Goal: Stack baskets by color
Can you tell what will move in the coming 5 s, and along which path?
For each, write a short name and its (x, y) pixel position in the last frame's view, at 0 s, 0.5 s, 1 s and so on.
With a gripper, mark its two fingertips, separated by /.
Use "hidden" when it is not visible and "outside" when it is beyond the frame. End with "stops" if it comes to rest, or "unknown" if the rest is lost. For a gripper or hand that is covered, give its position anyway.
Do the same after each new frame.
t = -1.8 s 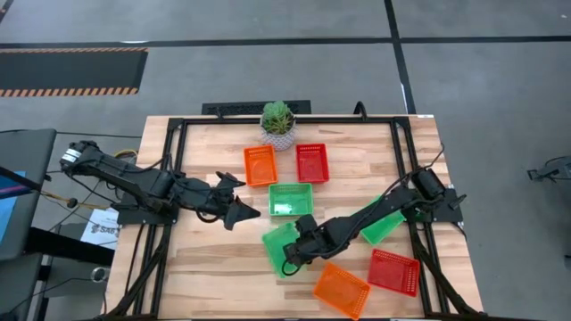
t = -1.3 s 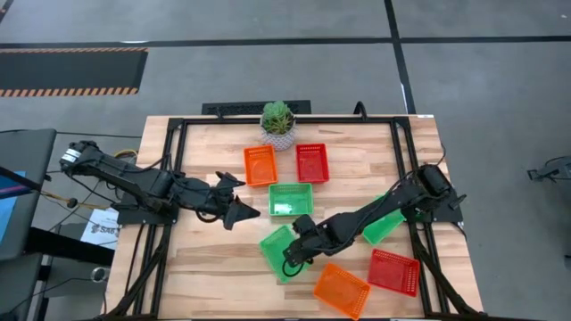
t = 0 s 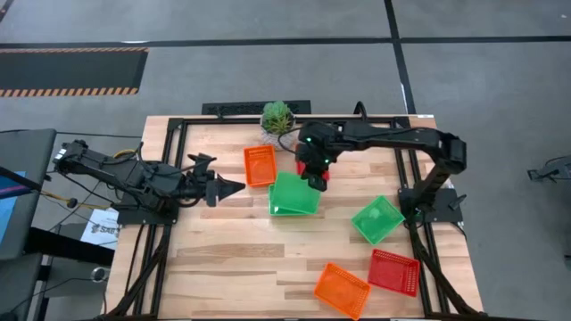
robot's right gripper: (302, 179)/(302, 179) (300, 181)/(300, 181) (298, 180)/(298, 180) (296, 183)/(296, 183) (298, 181)/(298, 181) (297, 183)/(296, 178) (293, 182)/(292, 177) (293, 189)/(292, 186) (303, 180)/(303, 177) (357, 194)/(358, 190) (388, 236)/(392, 229)

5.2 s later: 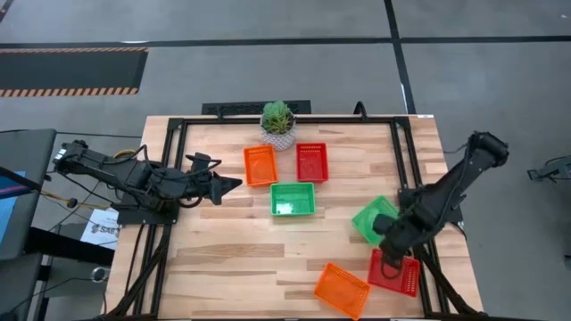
red plastic basket: (393, 272) (393, 272) (393, 272) (394, 271) (394, 271) (395, 268) (362, 229) (322, 163) (311, 146) (313, 152) (312, 155)
robot's right gripper: (390, 251)/(394, 241) (388, 255)/(391, 245) (388, 255)/(391, 244) (388, 255)/(391, 245) (392, 250)/(392, 249) (395, 253)/(395, 252) (369, 223)/(369, 223) (335, 156)/(335, 156) (322, 140)/(322, 140) (324, 145)/(325, 145) (323, 148)/(323, 148)

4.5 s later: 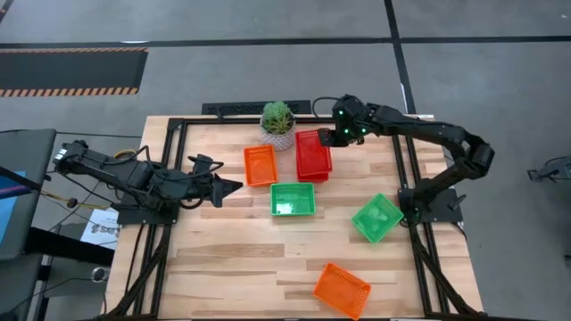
robot's right gripper: (324, 145)/(325, 145) (323, 148)/(323, 148) (320, 151)/(321, 151) (319, 152)/(322, 152) (319, 149)/(326, 149) (352, 179)/(358, 176) (370, 213)/(379, 207) (361, 246)/(370, 237) (351, 279)/(358, 268) (352, 283)/(358, 273) (356, 279)/(356, 278)

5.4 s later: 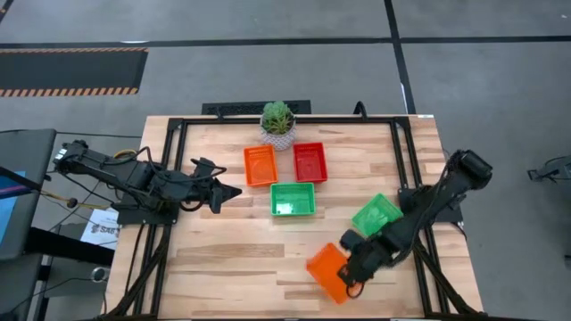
orange plastic basket: (334, 273) (308, 213) (274, 167) (262, 157) (260, 159) (261, 162) (262, 166) stops
robot's left gripper: (241, 190)/(242, 190) (232, 178)/(232, 178) (211, 160)/(211, 160) stops
robot's right gripper: (350, 268)/(351, 268) (325, 212)/(325, 212) (289, 167)/(289, 167) (274, 161)/(274, 161) (271, 163)/(272, 163) (274, 165)/(275, 165) (275, 169)/(277, 168) (274, 164)/(280, 163) (294, 164)/(302, 157) (337, 187)/(346, 179) (367, 231)/(377, 225)

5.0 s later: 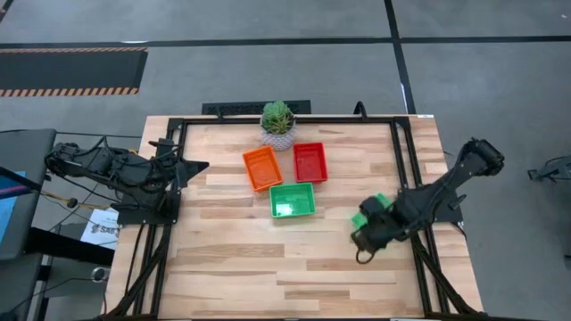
green plastic basket: (377, 218) (377, 218) (377, 218) (365, 212) (333, 194) (312, 185) (297, 185) (294, 194) stops
robot's right gripper: (367, 231)/(377, 225) (364, 237)/(372, 229) (365, 238)/(369, 234) (361, 240)/(361, 239) (332, 212)/(332, 212) (325, 189)/(325, 189) (327, 181)/(327, 181) (315, 184)/(315, 184) (315, 188)/(315, 188) stops

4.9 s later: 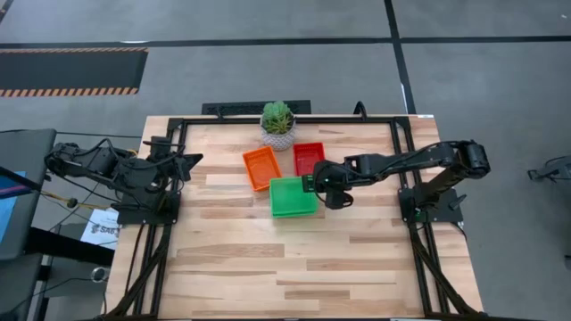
robot's left gripper: (203, 155)/(203, 155) (203, 155)/(203, 155) (203, 156)/(203, 156) (202, 155)/(202, 155) (202, 152)/(202, 152) (203, 150)/(203, 150) (208, 155)/(208, 155) (205, 165)/(205, 165) (210, 173)/(210, 173) stops
robot's right gripper: (312, 187)/(312, 187) (311, 192)/(310, 192) (308, 192)/(306, 192) (308, 190)/(300, 188) (305, 153)/(303, 140) (371, 130)/(374, 117) (369, 153)/(372, 144) (369, 160)/(371, 154) (359, 167)/(360, 162) stops

